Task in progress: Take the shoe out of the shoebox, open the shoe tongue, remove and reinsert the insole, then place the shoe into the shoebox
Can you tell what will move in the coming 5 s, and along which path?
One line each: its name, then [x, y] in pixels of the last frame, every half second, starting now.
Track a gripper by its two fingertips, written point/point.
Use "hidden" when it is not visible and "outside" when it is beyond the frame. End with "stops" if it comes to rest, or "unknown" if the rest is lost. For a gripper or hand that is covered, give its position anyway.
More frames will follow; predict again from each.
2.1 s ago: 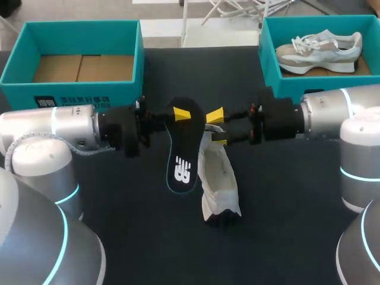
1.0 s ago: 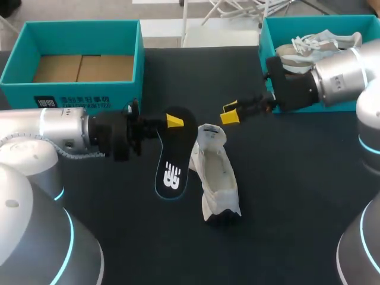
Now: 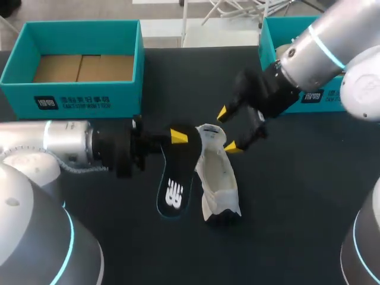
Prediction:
black insole with white logo: [179, 170] [191, 189] [203, 208] [204, 208] [204, 208] [204, 208] [204, 208] [214, 210] [227, 200] [223, 194] [219, 188]
robot's left gripper: [186, 139]/[186, 142] [198, 168]/[198, 170] [210, 180]/[210, 182] [211, 180]/[211, 182] [211, 180]/[211, 182] [211, 180]/[211, 182] [211, 180]/[211, 182] [219, 184]/[219, 186] [231, 183]/[231, 186] [227, 179]/[227, 181] [221, 175]/[221, 178]
robot's right gripper: [226, 151]/[220, 124] [234, 174]/[231, 145] [241, 179]/[238, 149] [242, 179]/[239, 149] [242, 179]/[239, 149] [253, 182]/[246, 151] [248, 180]/[239, 149] stops

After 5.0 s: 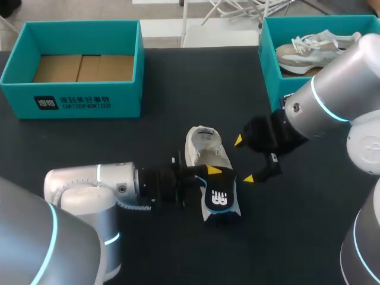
black insole with white logo: [219, 188] [221, 186] [223, 185] [224, 185] [222, 181] [221, 176] [220, 174] [221, 173] stops
robot's left gripper: [221, 175]/[221, 178] [222, 168]/[223, 177] [224, 164]/[225, 178] [223, 172]/[224, 184] [223, 180]/[223, 182] [220, 176]/[220, 179] [221, 176]/[221, 178] [225, 175]/[225, 184] [223, 180]/[223, 182] [222, 175]/[222, 180] [224, 178]/[224, 182]

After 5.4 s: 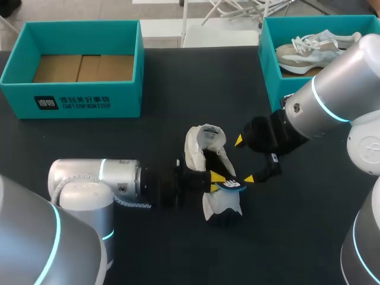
black insole with white logo: [223, 171] [221, 168] [220, 169] [218, 167] stops
robot's left gripper: [225, 184]/[225, 185] [219, 177]/[219, 179] [221, 176]/[221, 185] [217, 176]/[217, 178] [217, 172]/[216, 185] [215, 166]/[213, 189] [209, 149]/[200, 180] [218, 138]/[197, 164] [220, 137]/[196, 160] [217, 142]/[191, 161] [213, 141]/[191, 147]
robot's right gripper: [247, 181]/[239, 151] [247, 181]/[239, 151] [247, 181]/[239, 151] [247, 181]/[239, 151] [247, 181]/[239, 151] [247, 181]/[239, 151] [247, 181]/[239, 151] [247, 181]/[239, 151] [267, 170]/[257, 139] [299, 150]/[287, 118] [304, 148]/[292, 116]

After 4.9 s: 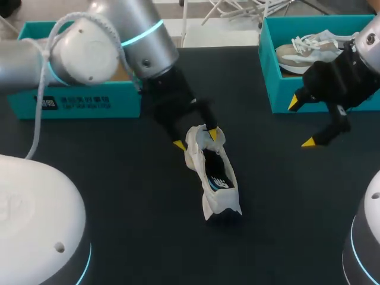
robot's left gripper: [213, 142]/[187, 151] [206, 146]/[202, 147] [208, 155]/[207, 155] [217, 158]/[216, 159] [212, 178]/[211, 178] [216, 188]/[215, 188] [220, 190]/[219, 190] [220, 202]/[219, 202] [226, 197]/[225, 197] [224, 196]/[223, 197] [219, 170]/[217, 171]

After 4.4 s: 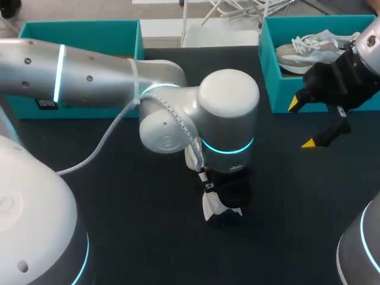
robot's left gripper: [224, 202]/[224, 202] [221, 171]/[220, 171] [223, 166]/[203, 174] [228, 164]/[198, 173] [221, 146]/[190, 154] [221, 132]/[197, 138] [212, 140]/[205, 142] [214, 149]/[205, 151] [214, 165]/[208, 166] [220, 159]/[202, 168] [225, 149]/[203, 172]

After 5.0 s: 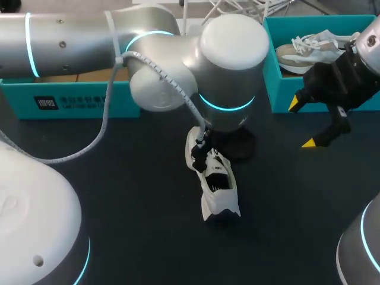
white and beige sneaker: [214, 174] [214, 174] [214, 174] [214, 174] [214, 174] [214, 174] [212, 176] [196, 140] [186, 115] [179, 97] [146, 61]
robot's left gripper: [225, 149]/[203, 172] [211, 150]/[201, 181] [201, 166]/[203, 201] [217, 181]/[222, 216] [223, 190]/[229, 223] [224, 206]/[228, 228] [223, 219]/[224, 224] [207, 188]/[207, 193] [183, 143]/[183, 148] [179, 136]/[178, 141] [123, 86]/[121, 90]

